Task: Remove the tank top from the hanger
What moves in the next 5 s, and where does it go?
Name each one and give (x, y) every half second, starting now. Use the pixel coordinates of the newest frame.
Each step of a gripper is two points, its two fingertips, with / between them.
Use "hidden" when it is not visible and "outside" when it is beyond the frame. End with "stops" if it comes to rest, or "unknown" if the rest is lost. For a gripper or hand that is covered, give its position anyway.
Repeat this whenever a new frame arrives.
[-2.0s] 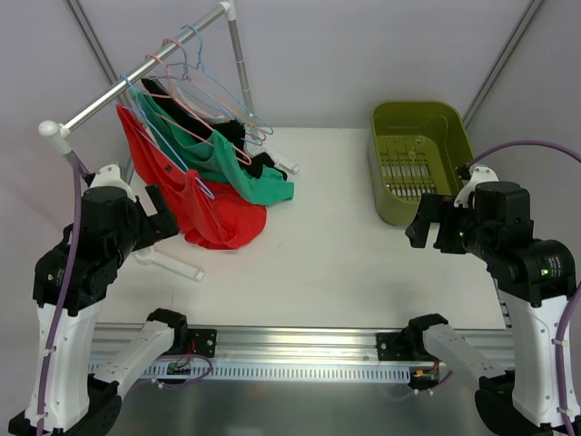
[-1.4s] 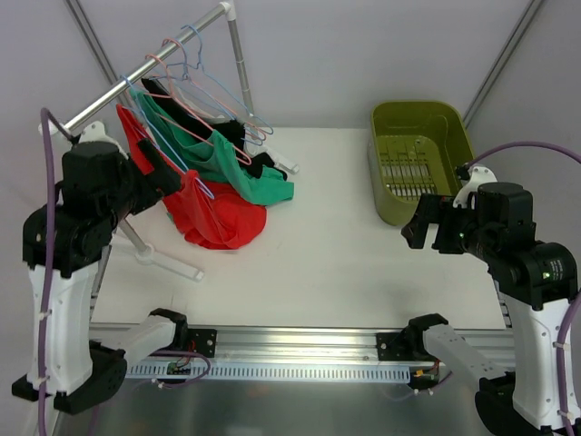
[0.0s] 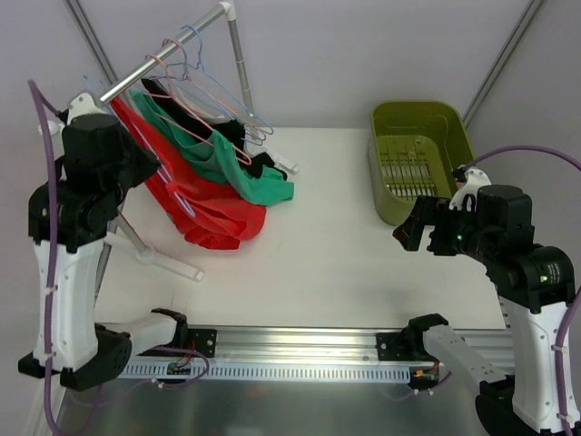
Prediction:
red tank top: (191, 186) (200, 221) (220, 244) (228, 243) (236, 242) (242, 240) (249, 233) (256, 234) (268, 245) (279, 256) (281, 262)
blue wire hanger: (143, 151) (156, 212) (220, 252) (231, 247) (241, 242) (251, 235) (263, 221) (267, 186) (253, 140) (240, 100) (229, 110)
robot's left gripper: (153, 154)/(153, 153) (166, 229)/(167, 229) (222, 267)/(222, 267) (247, 273)/(248, 273) (252, 261)/(252, 261) (254, 251)/(254, 251) (258, 253)/(258, 253) (274, 183)/(274, 184) (302, 146)/(302, 146) (256, 149)/(257, 150) (244, 155)/(245, 155)
robot's right gripper: (396, 231)/(431, 233) (375, 223)/(404, 224) (311, 227)/(336, 217) (276, 227)/(294, 218) (271, 211)/(282, 207) (277, 202)/(277, 202) (313, 180)/(313, 180) (362, 172)/(362, 172) (360, 222)/(360, 222) (330, 240)/(346, 237) (326, 238)/(343, 235)

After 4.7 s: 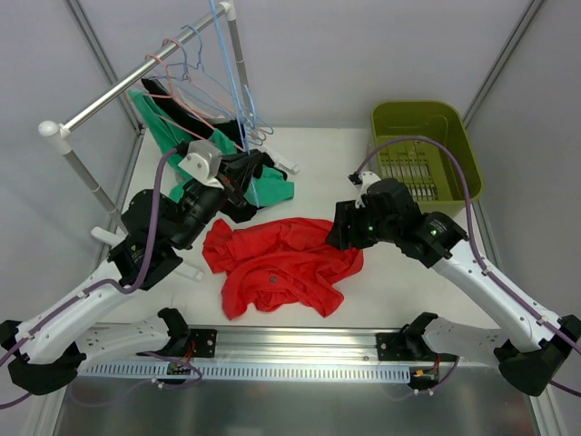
blue wire hanger: (235, 100) (224, 119) (214, 139) (200, 153) (182, 159) (176, 159) (166, 153) (150, 150) (138, 155) (128, 160) (127, 157)
robot's left gripper: (258, 150)/(259, 150) (243, 180)/(243, 180) (233, 186)/(234, 186) (239, 165)/(239, 164) (204, 173)/(204, 172) (193, 187)/(193, 187) (193, 150)/(193, 149) (171, 153)/(171, 152) (162, 162)/(162, 161) (156, 171)/(183, 149) (182, 194)/(208, 191)
robot's right gripper: (326, 240)/(343, 236) (327, 238)/(345, 234) (326, 238)/(346, 233) (324, 233)/(345, 228) (324, 234)/(345, 229) (323, 235)/(345, 229) (318, 234)/(339, 228) (315, 233)/(336, 227) (311, 231)/(332, 225) (293, 250)/(320, 237) (264, 281)/(282, 258)

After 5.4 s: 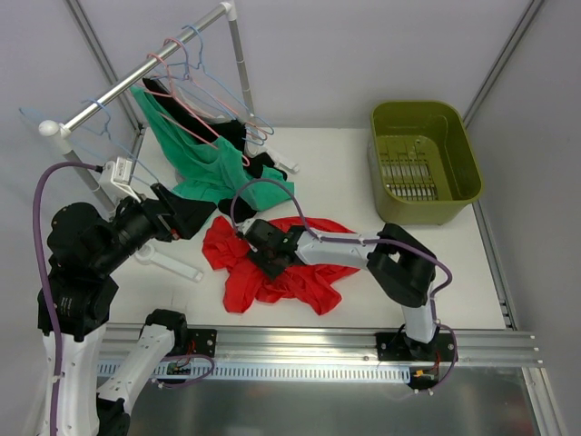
red tank top: (279, 262) (294, 248) (352, 146) (414, 142) (415, 172) (415, 176) stops
blue wire hanger: (102, 150) (139, 157) (116, 153) (125, 157) (111, 155) (123, 156) (120, 160) (121, 161) (118, 162) (122, 163) (118, 154)
green tank top: (209, 168) (209, 168) (209, 168) (209, 168) (209, 168) (209, 168) (209, 168) (210, 170) (211, 173) (214, 178) (244, 198)
pink wire hanger: (185, 116) (185, 116) (185, 116) (185, 116) (185, 116) (185, 116) (185, 116) (185, 116) (182, 118) (190, 136) (238, 190)
robot's left gripper: (189, 202)/(214, 201) (192, 216)/(216, 210) (189, 220)/(213, 214) (184, 224)/(206, 218) (182, 216)/(204, 212) (166, 137)/(194, 117) (181, 127)/(210, 107) (191, 121)/(199, 116) (188, 117)/(188, 117) (195, 131)/(196, 130) (244, 196)/(245, 196)
robot's right gripper: (271, 272)/(279, 263) (292, 231)/(292, 231) (399, 69)/(400, 69) (444, 93)/(444, 93) (405, 156)/(438, 160) (407, 136)/(441, 148) (380, 181)/(411, 191) (375, 185)/(405, 194) (373, 185)/(403, 194) (372, 185)/(401, 194) (354, 179)/(377, 183)

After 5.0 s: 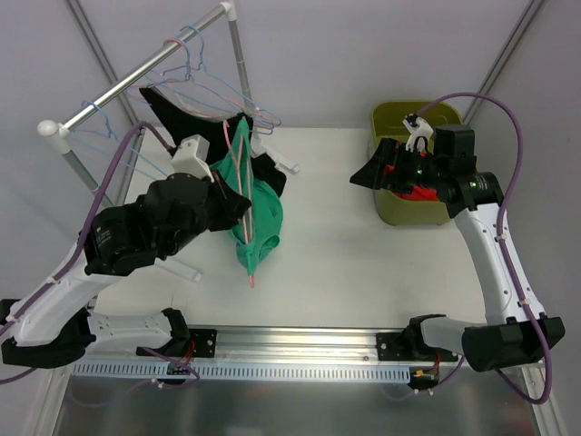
blue wire hanger: (118, 153) (124, 163) (123, 161) (123, 159) (121, 154) (120, 157) (122, 163) (121, 168) stops
green tank top: (247, 200) (257, 224) (266, 226) (276, 224) (292, 213) (316, 214) (344, 236) (340, 251) stops
pink wire hanger: (242, 194) (297, 234) (319, 233) (326, 234) (339, 187) (337, 89) (294, 84) (253, 150) (228, 159) (177, 135) (163, 130)
robot's left gripper: (248, 201)/(249, 201) (302, 246)/(303, 247) (329, 247)/(330, 247) (324, 245)/(325, 245) (341, 234)/(342, 234) (357, 97)/(358, 97) (299, 89)/(300, 89) (255, 172)/(256, 172) (245, 168)/(246, 168) (186, 131)/(187, 130) (166, 129)/(167, 129)
robot's right gripper: (352, 179)/(375, 183) (332, 196)/(346, 192) (337, 184)/(343, 182) (353, 175)/(353, 175) (389, 153)/(389, 153) (429, 104)/(429, 104) (377, 186)/(377, 186) (323, 218)/(347, 217) (316, 200)/(344, 199) (318, 204)/(345, 201) (317, 208)/(344, 204)

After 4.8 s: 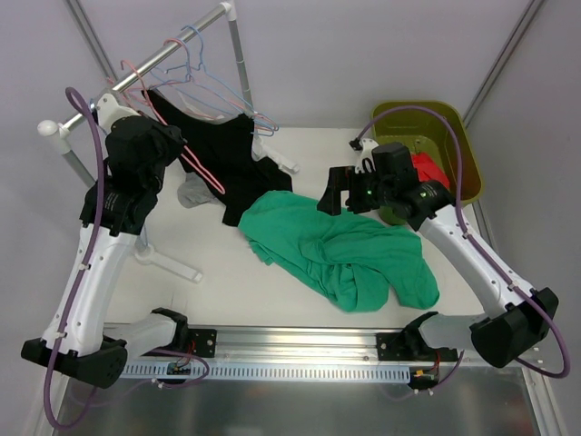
blue wire hanger: (118, 171) (118, 171) (120, 171) (119, 169) (122, 158) (114, 156) stops
green tank top: (340, 251) (340, 251) (340, 251) (336, 251) (327, 251) (342, 148) (369, 141) (396, 146) (408, 149) stops
pink wire hanger: (164, 127) (160, 134) (163, 133) (154, 128) (171, 137) (148, 125) (145, 127) (145, 131) (160, 132) (160, 129) (156, 133)
robot's left gripper: (174, 128)/(175, 128) (176, 142)/(177, 141) (161, 141)/(184, 114) (177, 150)/(200, 134) (179, 177)/(204, 180) (181, 186)/(206, 190) (183, 189)/(206, 196) (189, 183)/(208, 187) (200, 151)/(219, 140) (204, 119)/(238, 98) (215, 108)/(237, 95)
robot's right gripper: (319, 206)/(346, 202) (314, 211)/(340, 207) (308, 238)/(335, 228) (318, 256)/(346, 246) (323, 247)/(324, 247) (356, 115)/(357, 115) (466, 50)/(467, 50) (432, 100)/(432, 100) (410, 110)/(438, 127) (403, 161)/(431, 177) (392, 188)/(419, 202)

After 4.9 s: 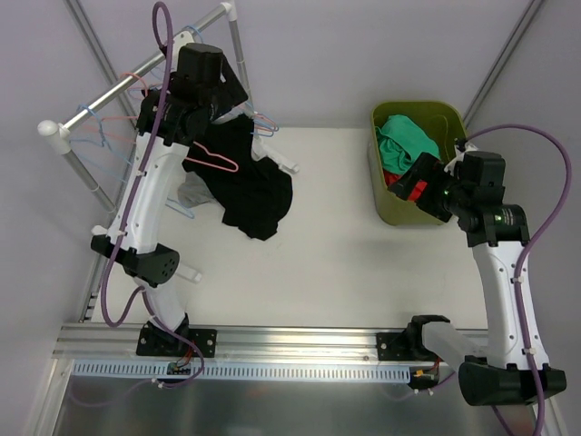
black tank top: (231, 169) (231, 169) (231, 169) (231, 169) (232, 169) (232, 170) (232, 172) (231, 182) (242, 200) (265, 227) (284, 242)
blue wire hanger: (200, 99) (200, 99) (200, 99) (200, 99) (200, 98) (198, 96) (191, 95) (195, 115) (218, 159) (263, 204) (297, 220)
robot's left gripper: (211, 107)/(238, 92) (220, 106)/(230, 99) (220, 104)/(226, 100) (218, 104)/(226, 98) (219, 104)/(220, 103) (213, 98)/(214, 97) (207, 87)/(208, 86) (211, 109)/(212, 109) (224, 154)/(225, 153) (270, 218)/(270, 218) (307, 225)/(308, 225)
robot's right gripper: (391, 187)/(418, 202) (391, 189)/(418, 203) (390, 190)/(418, 204) (386, 191)/(414, 204) (383, 189)/(411, 201) (381, 186)/(409, 198) (381, 186)/(409, 198) (382, 187)/(410, 198) (378, 184)/(405, 196) (336, 194)/(356, 193) (321, 194)/(329, 192)

